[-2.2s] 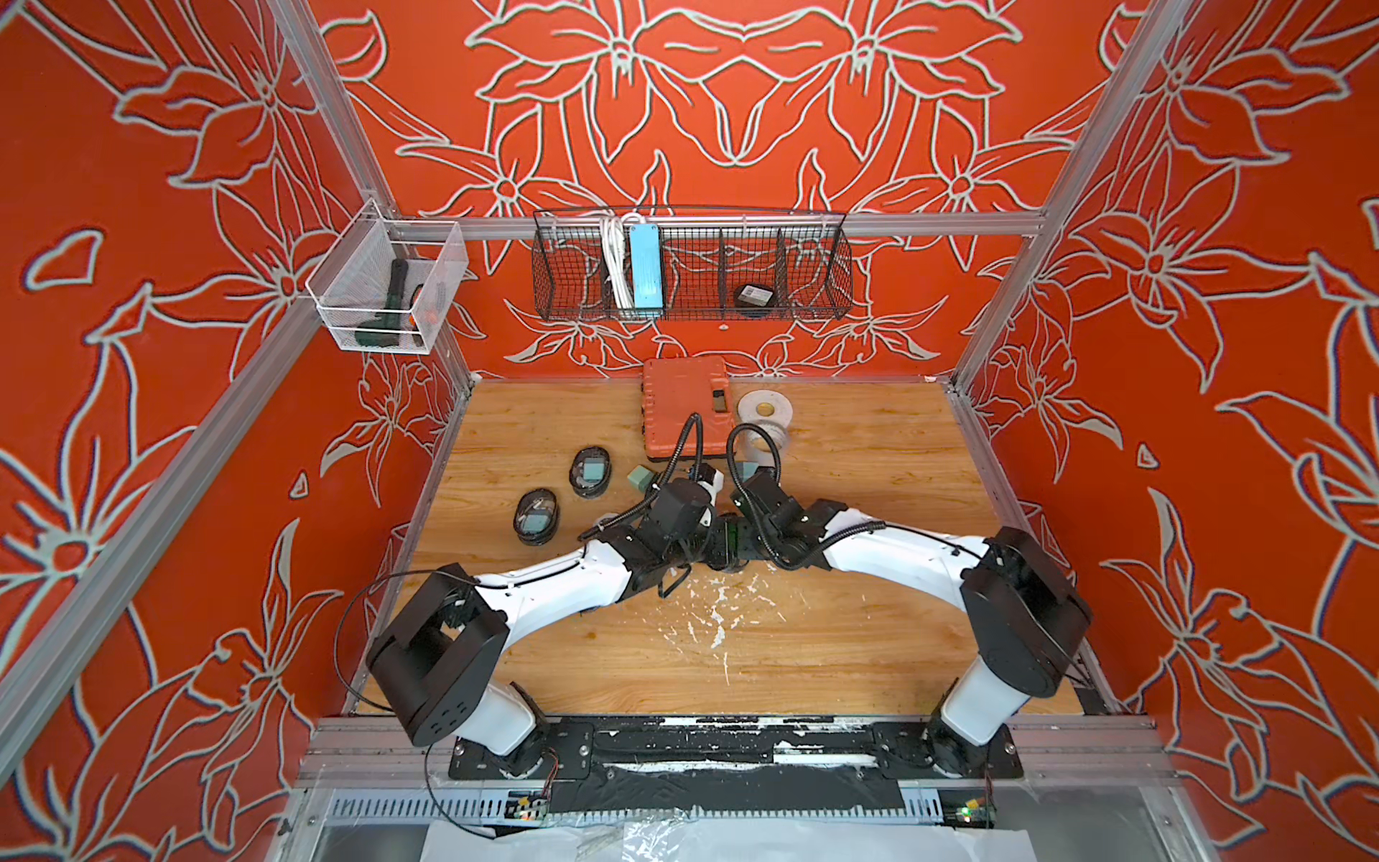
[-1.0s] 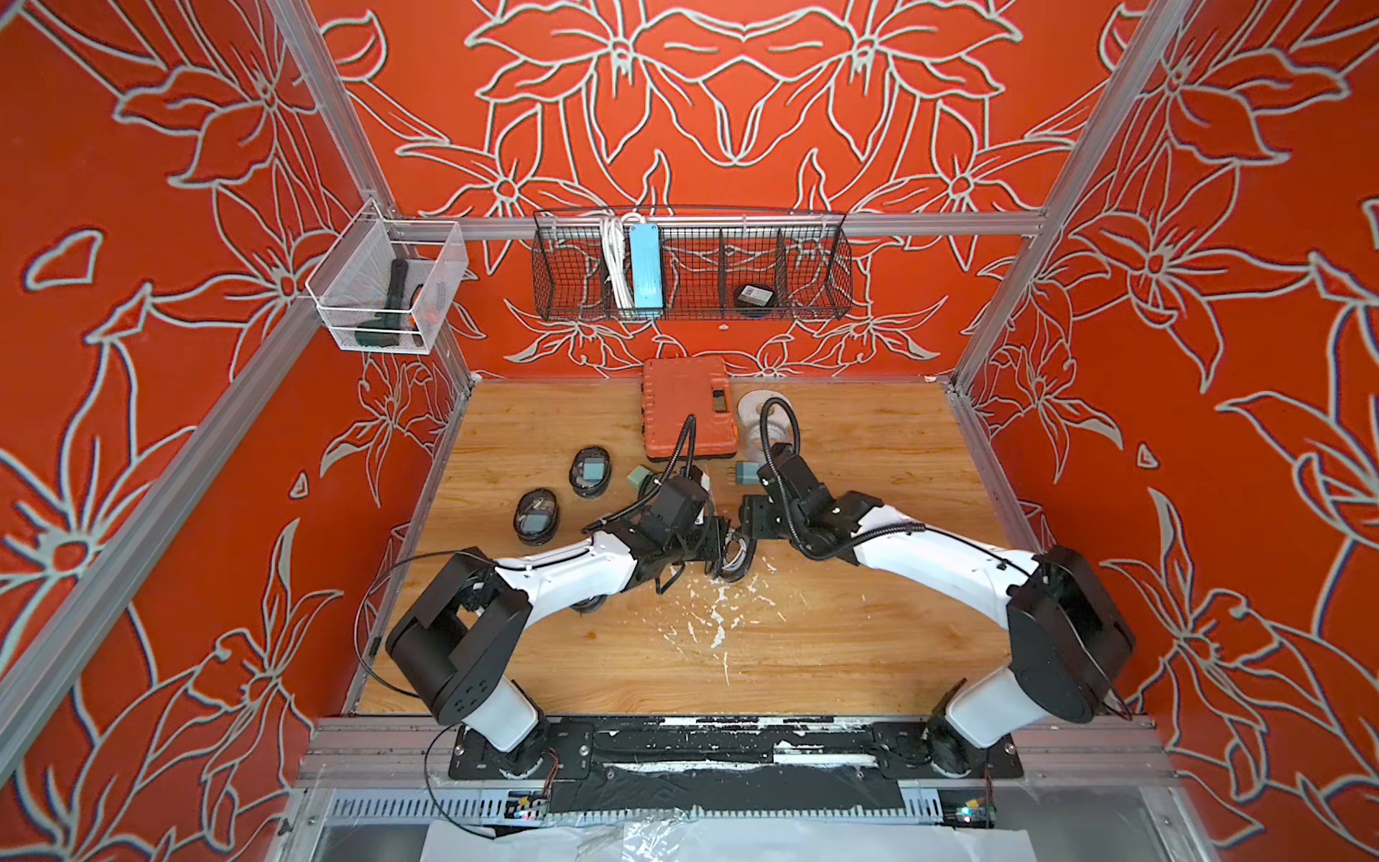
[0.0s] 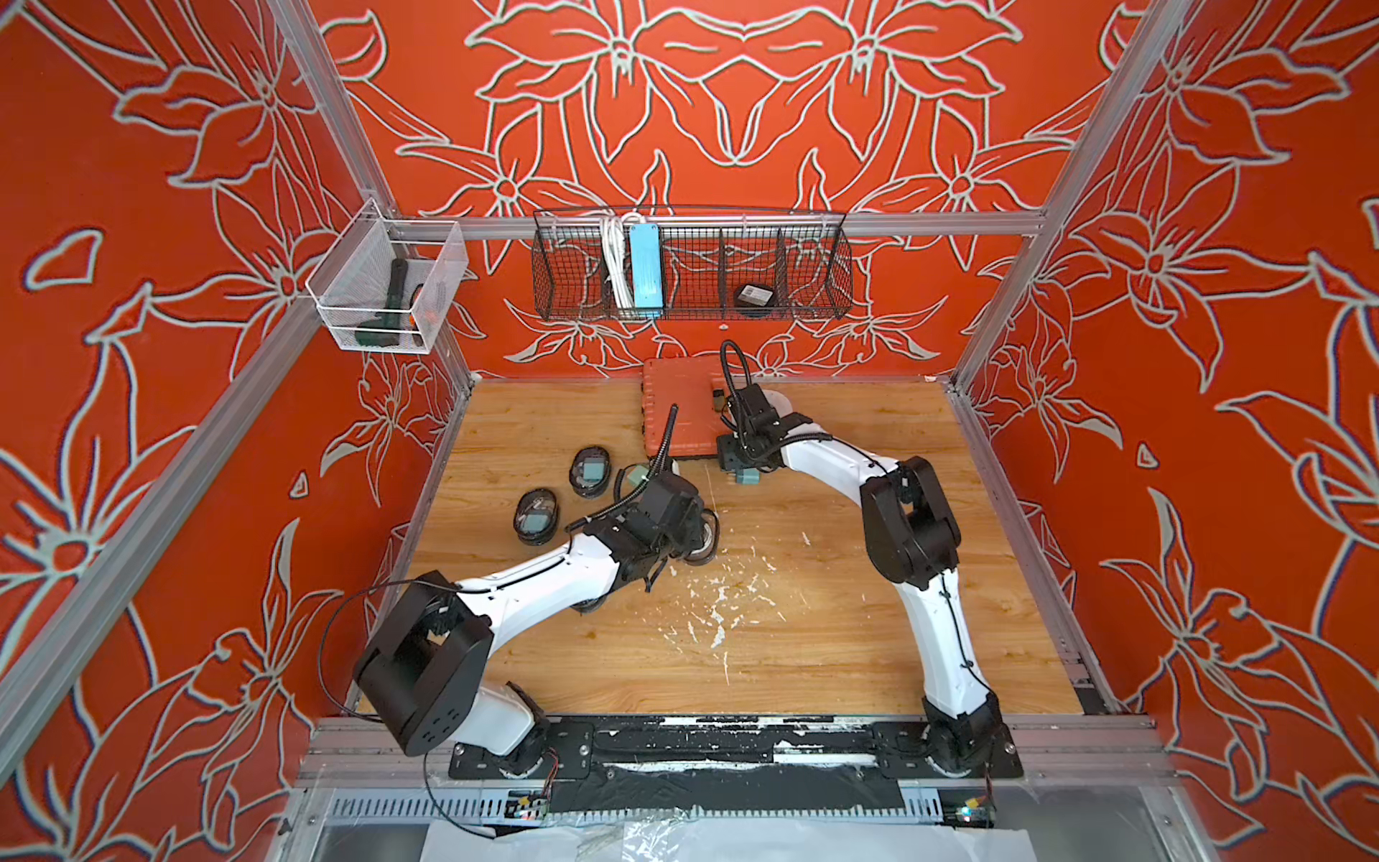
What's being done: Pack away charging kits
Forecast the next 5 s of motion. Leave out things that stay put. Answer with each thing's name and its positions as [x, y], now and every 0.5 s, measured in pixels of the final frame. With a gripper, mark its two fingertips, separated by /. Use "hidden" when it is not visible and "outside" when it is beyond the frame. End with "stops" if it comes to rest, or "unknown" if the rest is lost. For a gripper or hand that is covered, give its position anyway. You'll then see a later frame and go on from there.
clear oval zip pouch with black trim: [698, 537] [698, 537] [700, 540] [700, 541] [703, 541] [715, 542] stops
small teal charger: [748, 474] hidden [748, 483] hidden hidden hidden hidden hidden hidden hidden [717, 561]
right gripper: [730, 463]/[756, 470] [732, 479]/[755, 484] [734, 478]/[756, 480] [730, 480]/[749, 484] [735, 488]/[752, 495] [756, 507]/[761, 524] [729, 527]/[734, 542] [724, 531]/[728, 546] [719, 536]/[724, 550] [714, 542]/[723, 555] [711, 547]/[722, 558]

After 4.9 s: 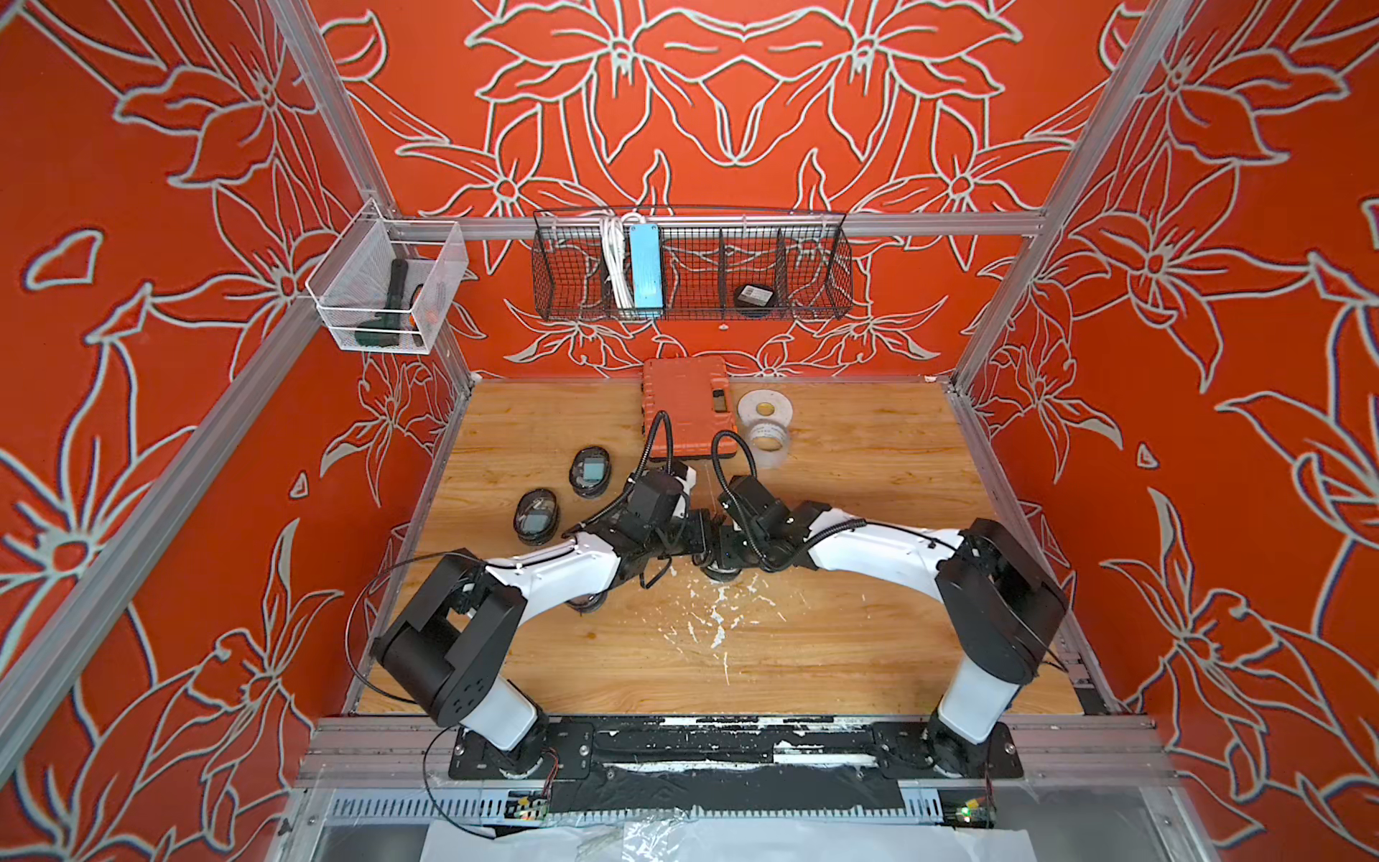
right gripper: [711, 547]/[722, 558] [710, 547]/[722, 558] [709, 545]/[721, 557] [727, 535]/[733, 552] [733, 530]/[736, 549] [712, 531]/[719, 546] stops

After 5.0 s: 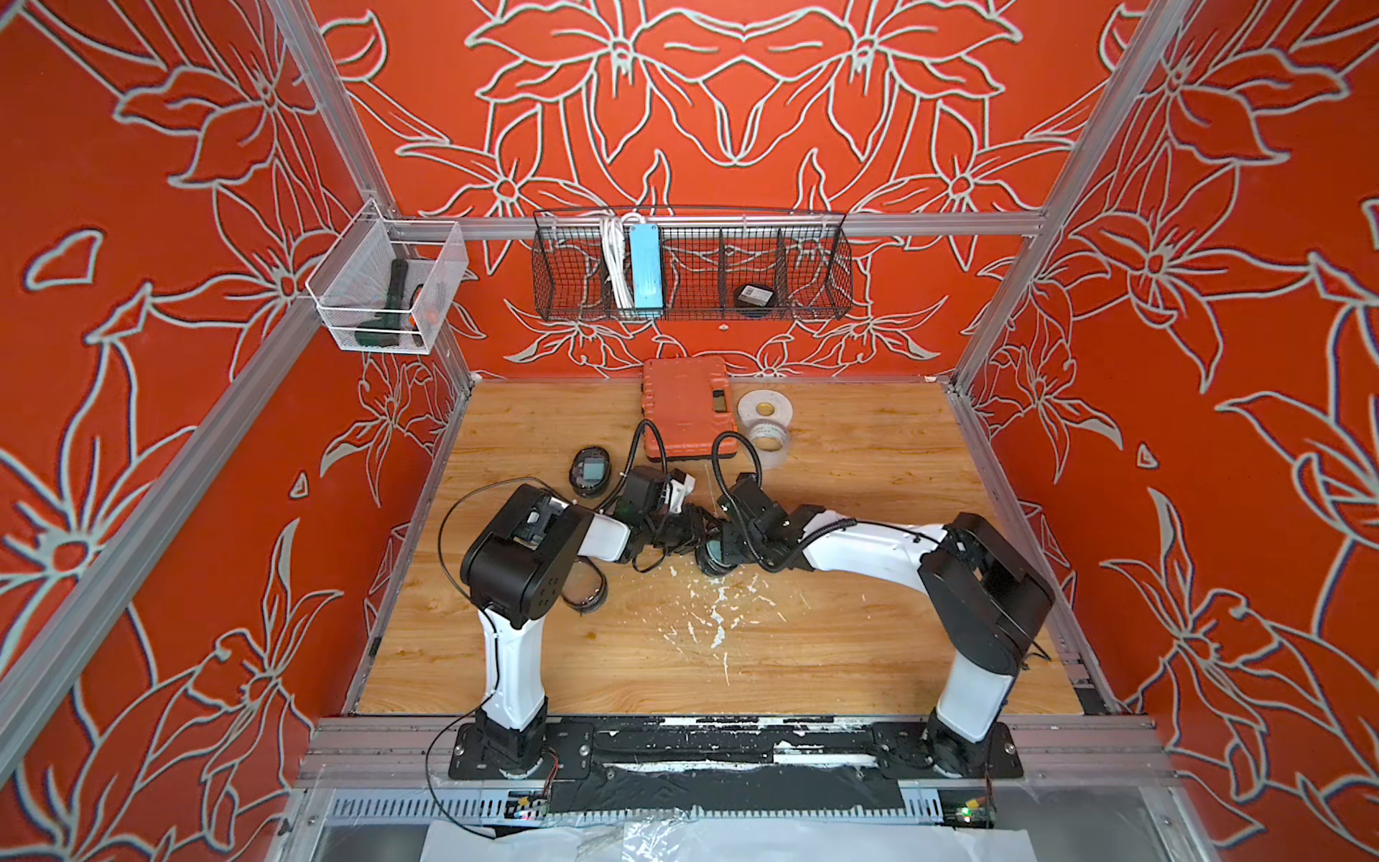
clear oval zip pouch with black trim: [717, 550] [717, 550] [718, 550] [719, 554] [715, 557] [705, 504] [666, 522] [638, 534] [627, 538] stops
small teal charger: [713, 552] [713, 552] [714, 552] [717, 559] [715, 565] [708, 517] [671, 536] [645, 548] [635, 551] stops
left gripper: [715, 522]/[711, 532] [715, 522]/[711, 532] [715, 522]/[711, 533] [715, 529]/[711, 540] [712, 536]/[709, 547] [699, 486]/[703, 497] [658, 503]/[665, 512] [628, 516]/[636, 524] [613, 522]/[621, 529] stops
right gripper: [720, 534]/[726, 550] [720, 534]/[726, 550] [721, 534]/[727, 549] [730, 529]/[736, 549] [758, 528]/[768, 559] [768, 542]/[785, 584] [696, 567]/[712, 595] [646, 580]/[659, 597] [628, 576]/[638, 588] [631, 571]/[639, 581] [644, 562]/[650, 571]

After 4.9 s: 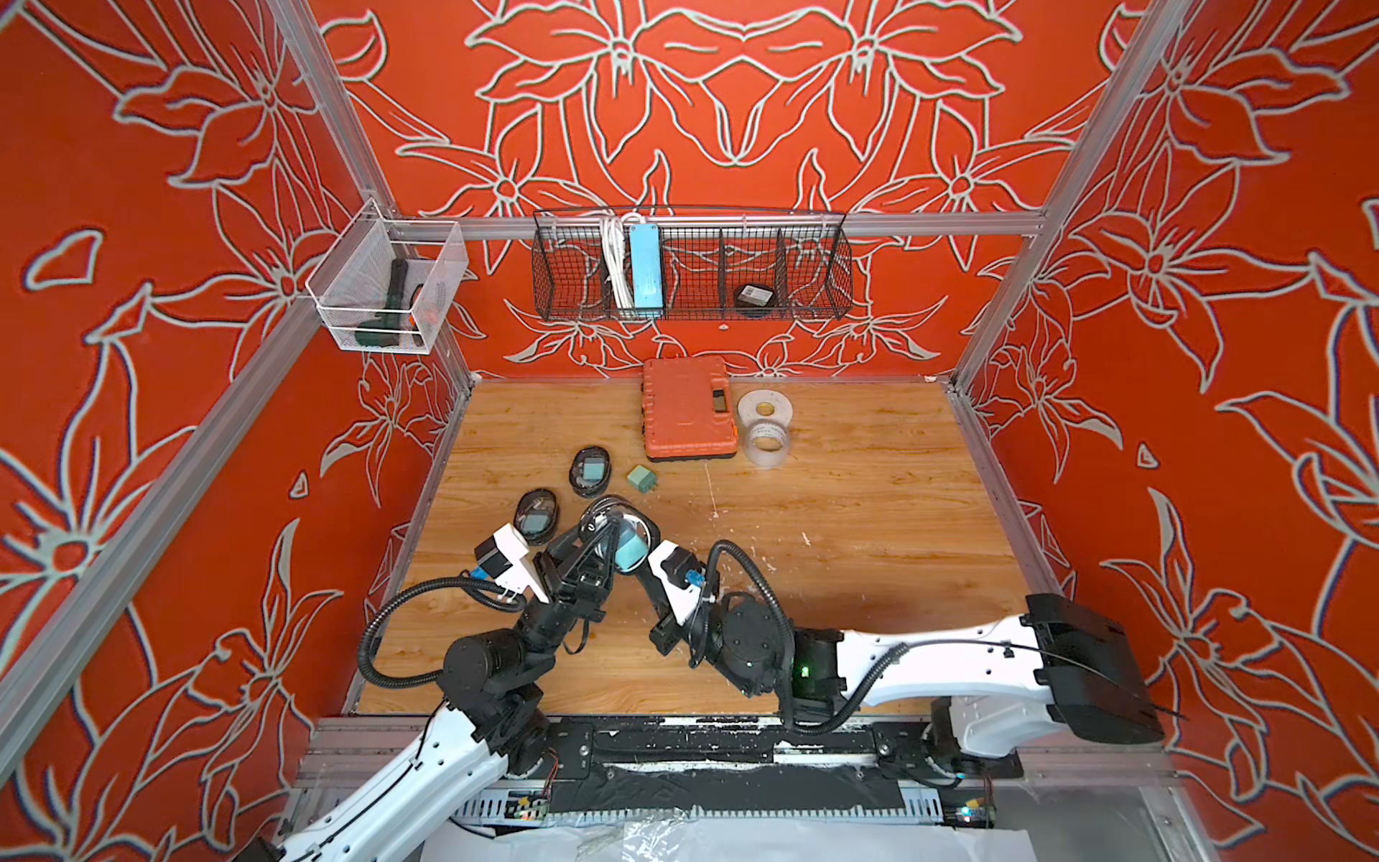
clear oval zip pouch with black trim: [623, 539] [638, 532] [672, 515] [696, 504] [708, 499] [719, 495] [729, 492] [746, 495] [757, 500] [757, 503] [739, 485]
small teal charger: [629, 552] [644, 547] [679, 530] [705, 519] [715, 515] [726, 510] [736, 510] [750, 513] [761, 515] [761, 519] [741, 498]
left gripper: [608, 522]/[616, 528] [627, 513]/[636, 522] [666, 496]/[672, 506] [696, 489]/[702, 500] [709, 484]/[714, 495] [721, 479]/[725, 490] [731, 479]/[734, 490] [748, 485]/[750, 495] [761, 491]/[764, 499] [765, 493]/[767, 503] [740, 512]/[759, 535]
right gripper: [638, 567]/[644, 575] [668, 545]/[674, 554] [707, 522]/[713, 530] [730, 504]/[735, 513] [734, 492]/[738, 501] [737, 484]/[741, 492] [737, 488]/[741, 497] [741, 484]/[746, 493] [753, 473]/[758, 481] [765, 463]/[769, 471] [756, 441]/[758, 449]

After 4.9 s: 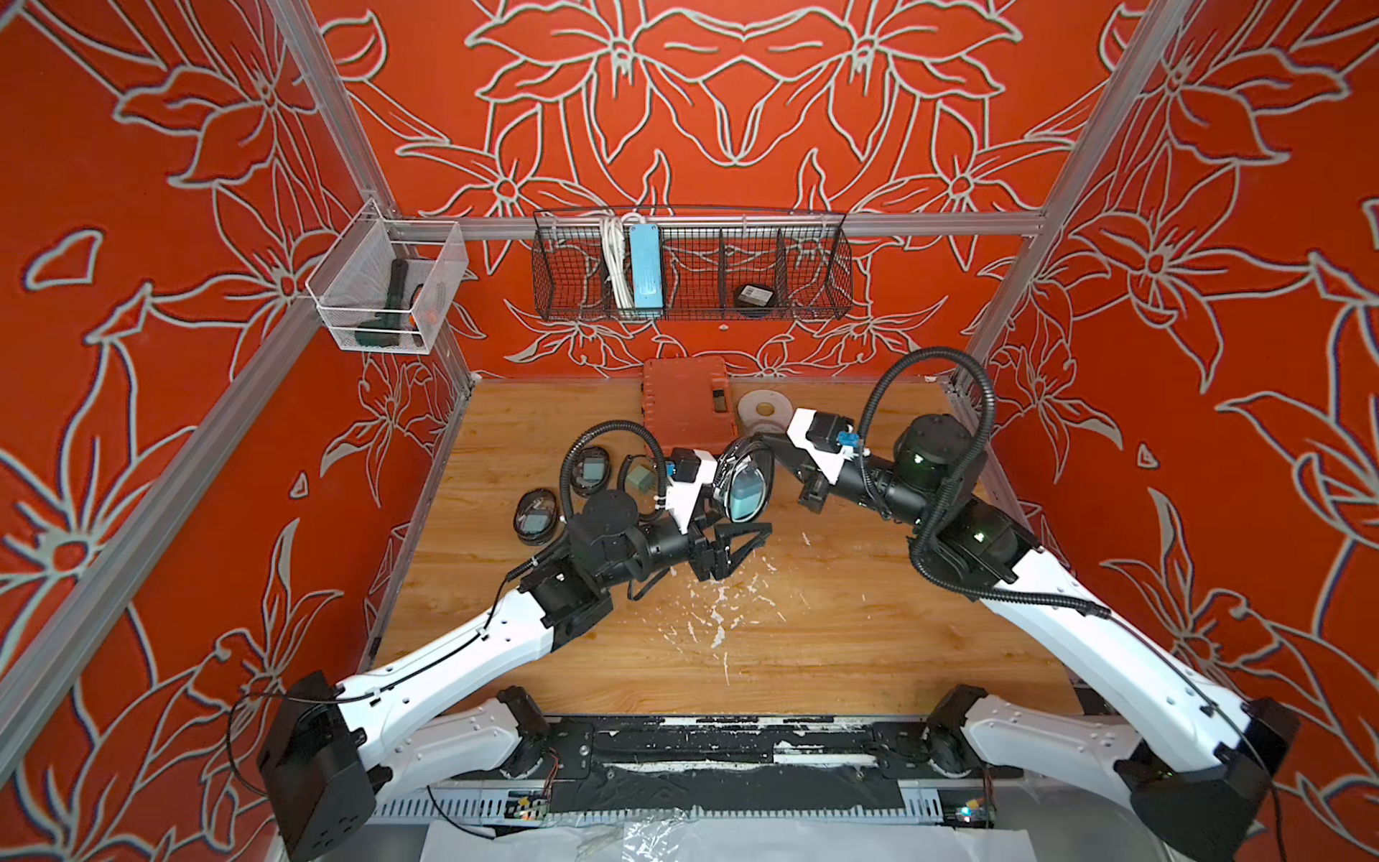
clear oval zip pouch with black trim: [743, 483] [725, 490] [708, 498] [689, 508] [670, 518] [678, 510] [698, 498] [712, 485] [718, 485] stops
small teal charger: [745, 496] [727, 505] [710, 512] [692, 520] [670, 527] [676, 517] [696, 503] [712, 488] [721, 489] stops
left gripper: [754, 513]/[771, 530] [700, 509]/[726, 550] [663, 506]/[695, 562] [659, 507]/[692, 560] [656, 507]/[685, 543] [681, 500]/[696, 518] [707, 491]/[716, 503] [723, 483]/[730, 493] [734, 486]/[739, 495] stops
right gripper: [758, 435]/[761, 444] [751, 455]/[750, 465] [742, 474]/[739, 485] [725, 493]/[721, 504] [706, 505]/[702, 518] [717, 501]/[714, 512] [731, 482]/[730, 492] [735, 459]/[737, 468] [735, 465]/[737, 474] [739, 457]/[742, 465] [745, 458]/[747, 466]

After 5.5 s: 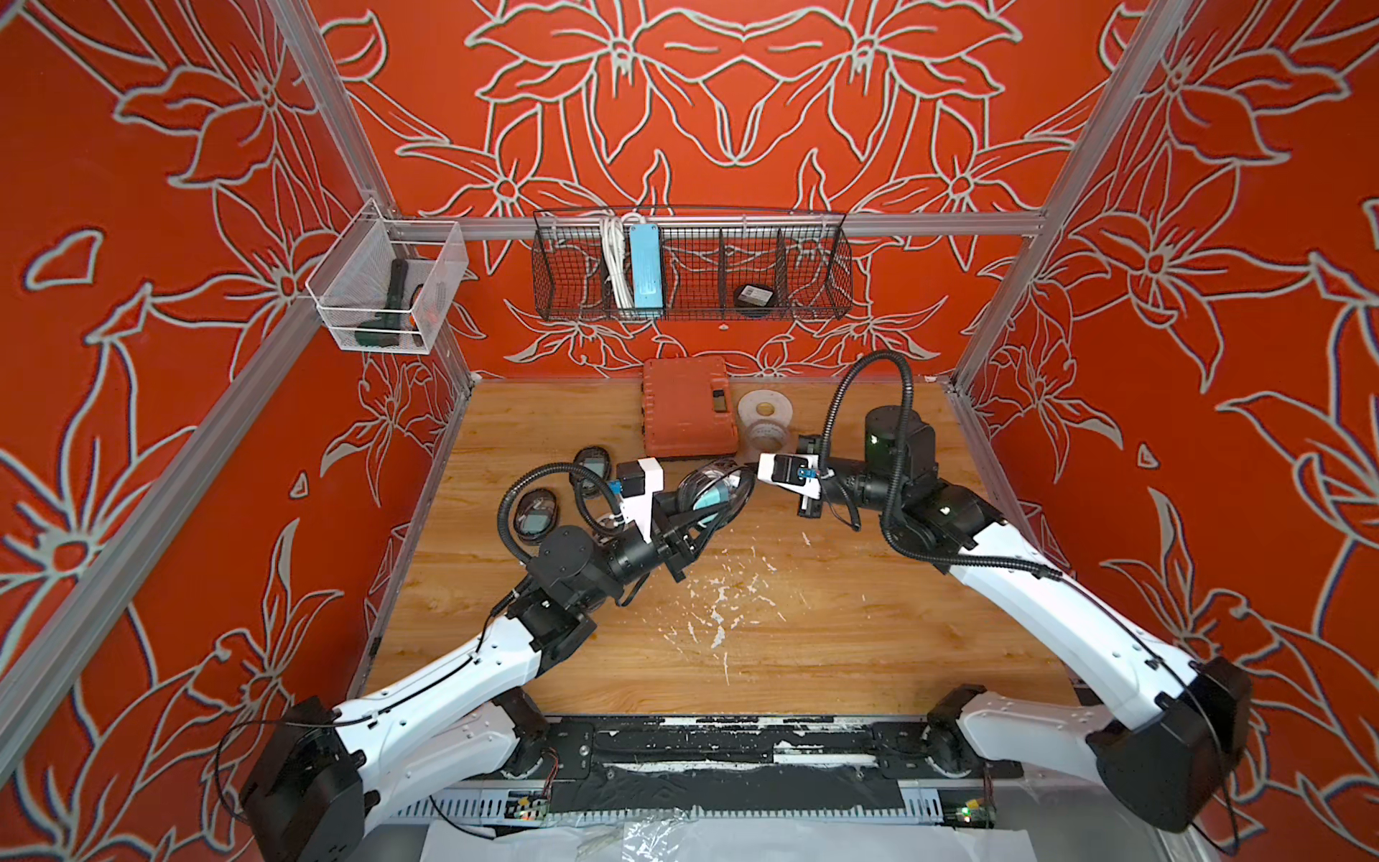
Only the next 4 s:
clear oval zip pouch with black trim: [715, 496] [719, 483] [732, 462] [722, 493] [731, 489] [728, 483] [719, 489] [699, 491] [692, 481]
small teal charger: [711, 500] [716, 488] [729, 470] [718, 503] [729, 497] [725, 489] [717, 499] [697, 500] [689, 484]
left gripper: [720, 498]/[726, 509] [724, 491]/[730, 501] [736, 475]/[743, 484] [729, 506]/[735, 515] [740, 504]/[744, 513] [739, 499]/[744, 508] [720, 506]/[736, 518] [698, 493]/[727, 512] [699, 480]/[719, 494]
right gripper: [750, 465]/[752, 474] [748, 450]/[750, 459] [752, 426]/[754, 434] [753, 458]/[755, 466] [759, 462]/[759, 470] [756, 453]/[756, 462] [753, 459]/[752, 469] [744, 469]/[741, 483] [739, 474]/[734, 486]

